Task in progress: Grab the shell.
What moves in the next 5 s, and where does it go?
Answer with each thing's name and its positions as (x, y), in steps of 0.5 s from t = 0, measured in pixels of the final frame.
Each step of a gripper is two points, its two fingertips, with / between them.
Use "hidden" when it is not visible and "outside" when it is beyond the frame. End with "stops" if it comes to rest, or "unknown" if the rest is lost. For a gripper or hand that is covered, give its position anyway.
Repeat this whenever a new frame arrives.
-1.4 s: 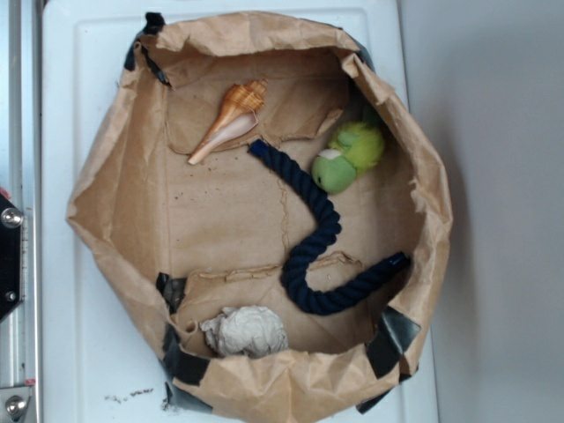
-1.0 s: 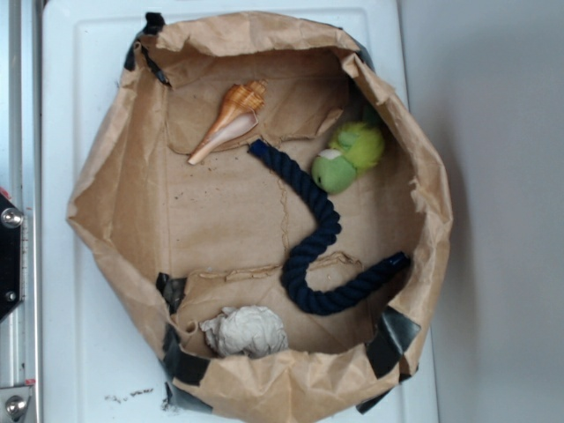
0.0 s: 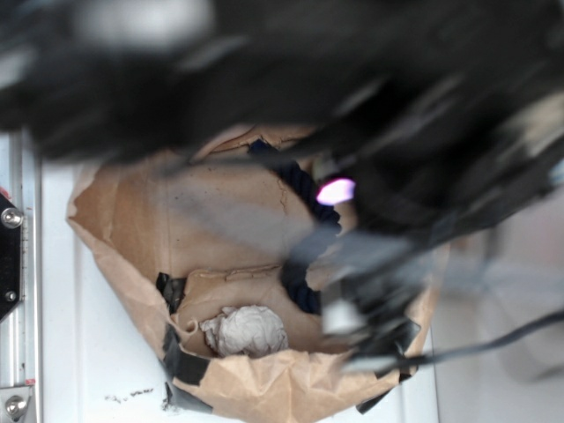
black robot gripper: (388, 163)/(458, 172) (325, 119)/(392, 128) (251, 115)/(313, 130) (257, 117)/(318, 133) (253, 123)/(313, 135) (243, 128)/(300, 126) (230, 127)/(282, 117) (220, 125)/(271, 111) (216, 124)/(265, 106) (218, 122)/(265, 101) (220, 125)/(269, 108)

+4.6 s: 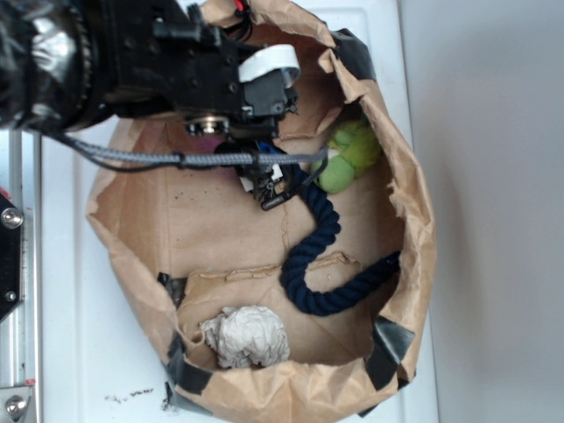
orange conch shell: hidden hidden hidden hidden (240, 116) (242, 115) (246, 111) (253, 110) (260, 115) (249, 120) (238, 125)
black robot gripper: (219, 122)/(266, 100) (221, 126)/(269, 108) (222, 128)/(269, 113) (226, 127)/(264, 113) (231, 123)/(269, 113) (243, 113)/(289, 104) (249, 105)/(302, 92) (251, 104)/(306, 86) (251, 108)/(304, 85) (251, 115)/(297, 93) (247, 121)/(289, 100)

